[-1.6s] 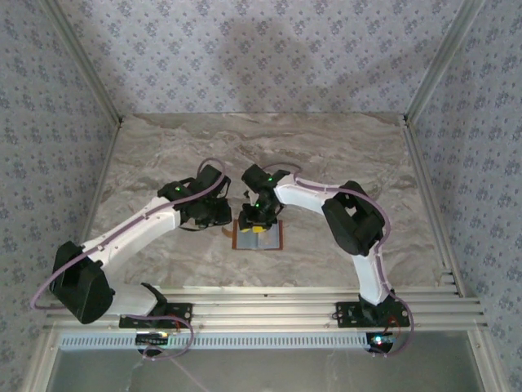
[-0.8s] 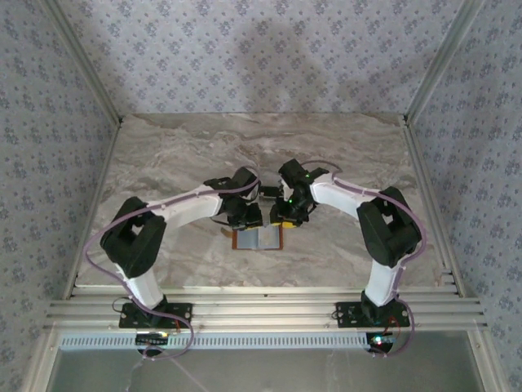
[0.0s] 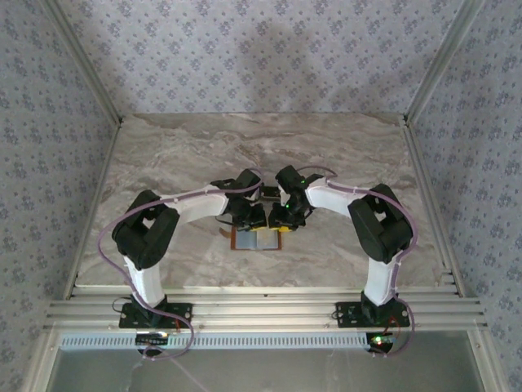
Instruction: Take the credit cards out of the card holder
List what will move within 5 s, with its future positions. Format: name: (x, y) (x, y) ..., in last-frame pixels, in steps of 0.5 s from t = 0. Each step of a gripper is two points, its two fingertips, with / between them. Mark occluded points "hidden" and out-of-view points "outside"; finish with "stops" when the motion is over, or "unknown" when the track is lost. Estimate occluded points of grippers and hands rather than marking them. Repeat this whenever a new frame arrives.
white credit card: (266, 234) (265, 234) (265, 234) (264, 234) (264, 234) (264, 234) (263, 232) (257, 232) (250, 229) (251, 207) (259, 189)
robot's left gripper: (260, 228)/(263, 227) (255, 229)/(258, 228) (254, 230)/(258, 229) (253, 230)/(256, 229) (253, 230)/(257, 229) (254, 231)/(259, 229) (257, 230)/(258, 230) (252, 228)/(252, 228) (245, 222)/(246, 222) (247, 198)/(247, 198) (260, 185)/(260, 186)
robot's right gripper: (272, 228)/(280, 230) (273, 228)/(280, 229) (272, 232)/(280, 233) (273, 232)/(279, 233) (273, 232)/(279, 232) (273, 232)/(279, 232) (274, 232)/(279, 232) (274, 231)/(279, 232) (274, 229)/(280, 230) (285, 215)/(291, 216) (302, 213)/(308, 214)

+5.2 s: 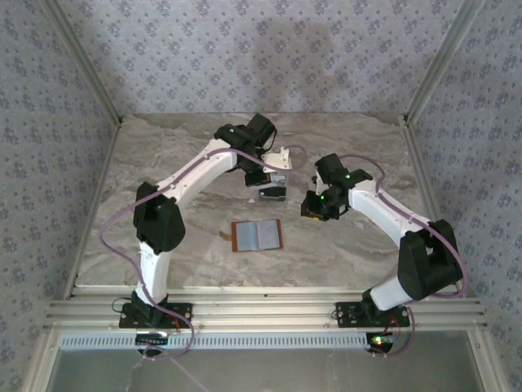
white credit card: (263, 185) (267, 180) (270, 177) (272, 175) (272, 179) stops
robot's left gripper: (265, 180)/(265, 180) (278, 169)/(278, 169) (276, 173)/(276, 173) (279, 165)/(279, 165) (279, 172)/(279, 172) (278, 176)/(278, 176) (278, 180)/(278, 180) (280, 170)/(280, 177) (271, 167)/(274, 173) (237, 183)/(244, 186) (232, 188)/(240, 188)
robot's right gripper: (304, 215)/(310, 217) (308, 218)/(313, 220) (311, 222)/(316, 224) (311, 222)/(317, 224) (311, 221)/(317, 223) (311, 222)/(317, 224) (312, 224)/(317, 225) (309, 224)/(315, 226) (287, 223)/(294, 224) (272, 223)/(278, 224) (272, 236)/(279, 236)

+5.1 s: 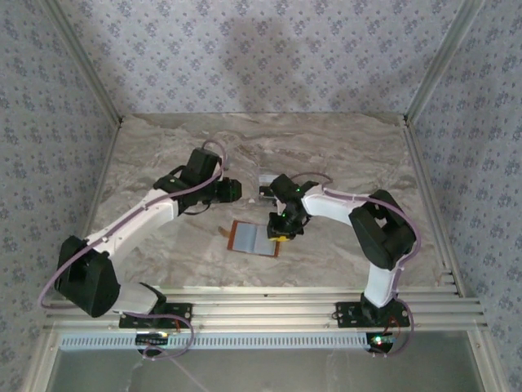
robot's left gripper: (230, 191)/(239, 191) (247, 213)/(257, 213) (261, 237)/(271, 240) (260, 242)/(270, 246) (261, 244)/(273, 247) (264, 245)/(269, 246) (264, 242)/(265, 242) (265, 237)/(267, 237) (263, 239)/(268, 237) (250, 227)/(258, 225) (198, 243)/(205, 240)
robot's right gripper: (272, 238)/(278, 239) (282, 224)/(289, 226) (298, 222)/(305, 224) (299, 224)/(305, 226) (298, 223)/(304, 225) (297, 224)/(303, 226) (289, 227)/(295, 229) (277, 228)/(282, 230) (272, 232)/(277, 234) (266, 234)/(270, 236) (257, 228)/(262, 230)

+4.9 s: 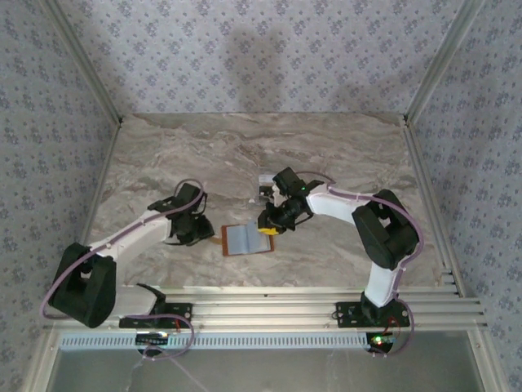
robot's left gripper: (203, 238)/(210, 234) (196, 238)/(203, 234) (199, 237)/(205, 234) (221, 234)/(227, 232) (247, 228)/(252, 227) (249, 230)/(253, 229) (248, 231)/(252, 230) (248, 230)/(251, 229) (249, 230)/(252, 229) stops
robot's right gripper: (259, 230)/(264, 232) (239, 229)/(244, 231) (235, 235)/(240, 236) (244, 217)/(249, 219) (272, 227)/(278, 229) (270, 229)/(276, 231) (269, 228)/(275, 229) (265, 226)/(271, 227) (268, 230)/(274, 230) (271, 232)/(278, 232) (272, 232)/(278, 233)

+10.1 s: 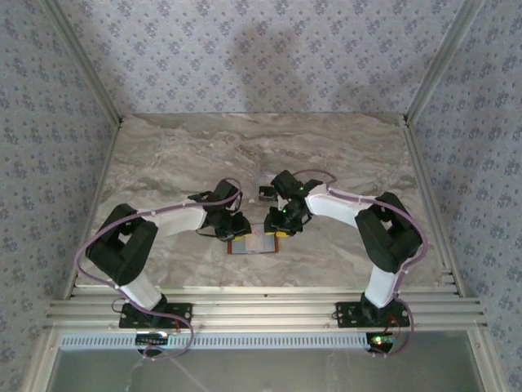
pale pink credit card: (254, 238) (254, 238) (254, 238) (254, 238) (248, 232) (245, 217) (266, 196) (271, 179) (270, 172) stops
robot's left gripper: (243, 236)/(248, 233) (244, 236)/(250, 234) (246, 237)/(251, 234) (249, 235)/(250, 234) (241, 232)/(241, 232) (241, 213)/(241, 213) (265, 193)/(265, 194) (277, 172)/(277, 172) (275, 163)/(275, 164) (273, 171)/(273, 171) (275, 164)/(274, 170)
robot's right gripper: (268, 233)/(278, 234) (264, 236)/(277, 238) (266, 237)/(278, 238) (267, 238)/(277, 238) (267, 237)/(278, 238) (279, 223)/(290, 225) (302, 214)/(313, 217) (311, 218)/(321, 222) (315, 219)/(326, 223) stops

